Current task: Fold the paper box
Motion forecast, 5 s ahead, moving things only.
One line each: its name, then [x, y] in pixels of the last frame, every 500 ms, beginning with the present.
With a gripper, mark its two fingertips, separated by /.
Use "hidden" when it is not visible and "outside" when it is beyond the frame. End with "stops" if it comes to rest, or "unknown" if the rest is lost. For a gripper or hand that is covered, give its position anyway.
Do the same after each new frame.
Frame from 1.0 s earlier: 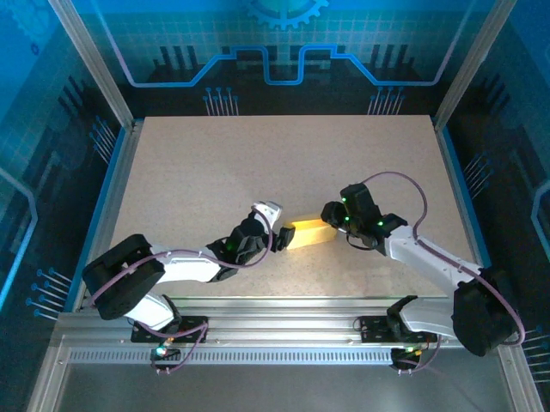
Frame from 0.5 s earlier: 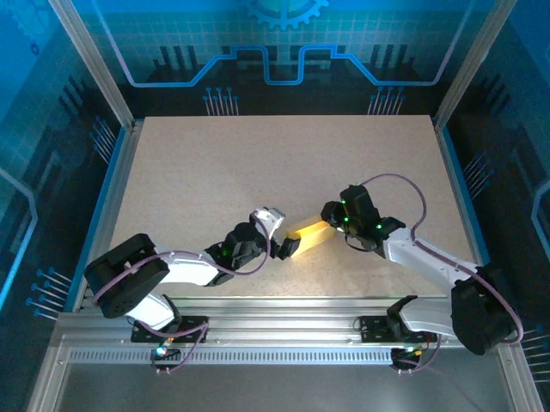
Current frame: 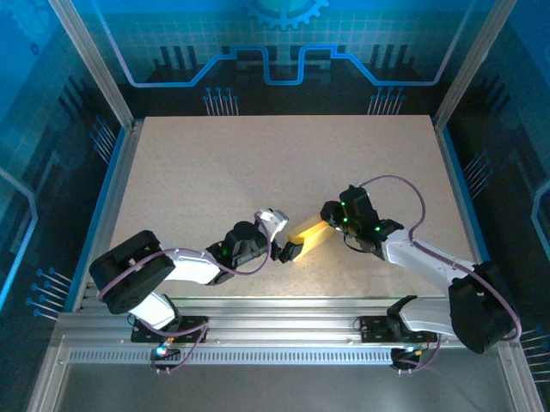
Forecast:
yellow paper box: [310, 236] [307, 233] [306, 232] [305, 231] [303, 232] [302, 232] [293, 232] [287, 232] stops
robot's left gripper: [282, 218]/[302, 239] [285, 226]/[302, 249] [278, 232]/[294, 250] [280, 227]/[293, 241] [286, 228]/[294, 239] [287, 229]/[294, 240] [279, 221]/[295, 242] [261, 217]/[282, 233] [249, 227]/[263, 223] [257, 224]/[264, 222] [244, 214]/[271, 217]
robot's right gripper: [327, 211]/[336, 216] [325, 209]/[334, 214] [325, 211]/[333, 214] [324, 212]/[332, 214] [317, 211]/[327, 211] [316, 215]/[333, 217] [306, 220]/[320, 221] [300, 220]/[314, 220] stops

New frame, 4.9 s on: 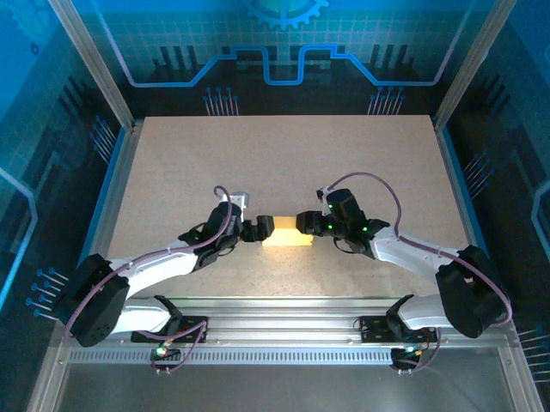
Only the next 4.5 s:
yellow paper box: [287, 231] [287, 232] [286, 232] [289, 226] [301, 205] hidden hidden [321, 185] stops
robot's left gripper: [243, 220]/[269, 220] [228, 199]/[255, 203] [218, 206]/[245, 207] [218, 206]/[245, 207] [220, 206]/[246, 208] [221, 210]/[247, 211] [222, 210]/[248, 211] [211, 193]/[239, 196] [182, 197]/[211, 198] [179, 194]/[207, 193]
robot's right gripper: [299, 220]/[315, 220] [292, 221]/[313, 206] [284, 233]/[290, 213] [288, 232]/[290, 222] [309, 194]/[315, 183] [323, 180]/[329, 170] [304, 200]/[319, 178] [346, 198]/[375, 192] [367, 196]/[397, 196] [357, 195]/[385, 192]

